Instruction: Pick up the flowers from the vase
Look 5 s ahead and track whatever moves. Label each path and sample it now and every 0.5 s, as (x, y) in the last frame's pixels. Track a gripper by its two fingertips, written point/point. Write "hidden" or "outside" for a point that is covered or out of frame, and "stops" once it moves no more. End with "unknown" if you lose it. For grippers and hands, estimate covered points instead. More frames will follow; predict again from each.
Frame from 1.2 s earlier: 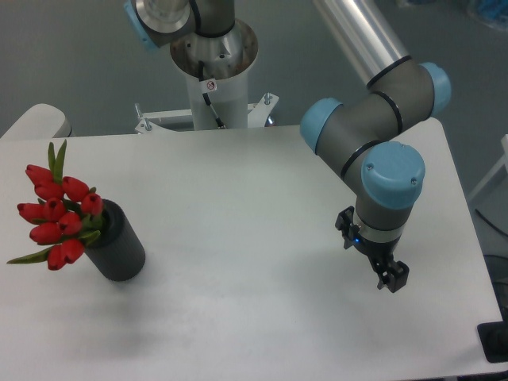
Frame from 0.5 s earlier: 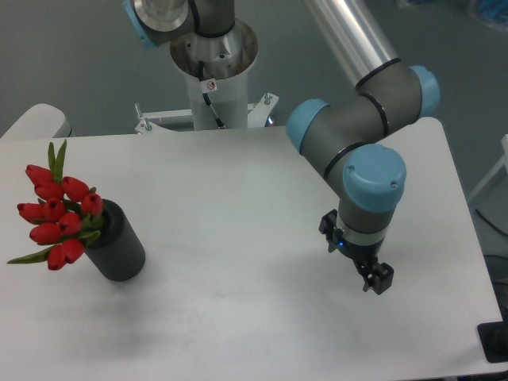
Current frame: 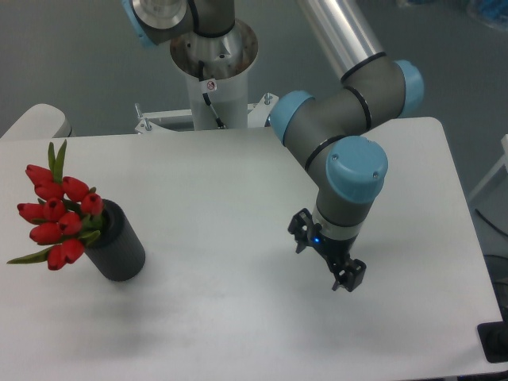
red tulip bouquet: (65, 217) (65, 217) (65, 217) (65, 217) (64, 218) (64, 218) (62, 216) (55, 209) (57, 192) (60, 175) (75, 162)
black cylindrical vase: (113, 240) (113, 240) (113, 240) (113, 240) (113, 240) (113, 240) (112, 241) (107, 241) (106, 237) (106, 234) (106, 233)
gripper: (333, 285)/(299, 251) (283, 274)/(250, 238) (219, 267)/(189, 228) (157, 258)/(132, 214) (120, 246)/(98, 200) (97, 242)/(79, 195) (86, 235)/(71, 194) (72, 215)/(70, 210) (68, 206)/(67, 201) (67, 187)/(64, 181) (78, 178)/(75, 172)

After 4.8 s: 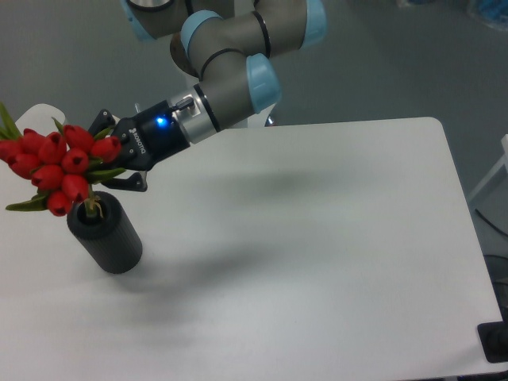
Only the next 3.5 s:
red tulip bouquet: (62, 166) (91, 157) (126, 153) (179, 168) (227, 213) (266, 261) (302, 290) (322, 296)
gripper: (69, 182)/(67, 176) (92, 176)/(89, 169) (122, 167)/(118, 160) (176, 181)/(171, 175) (232, 231)/(228, 228) (276, 263)/(275, 262) (314, 277)/(312, 276) (336, 282)/(335, 281)

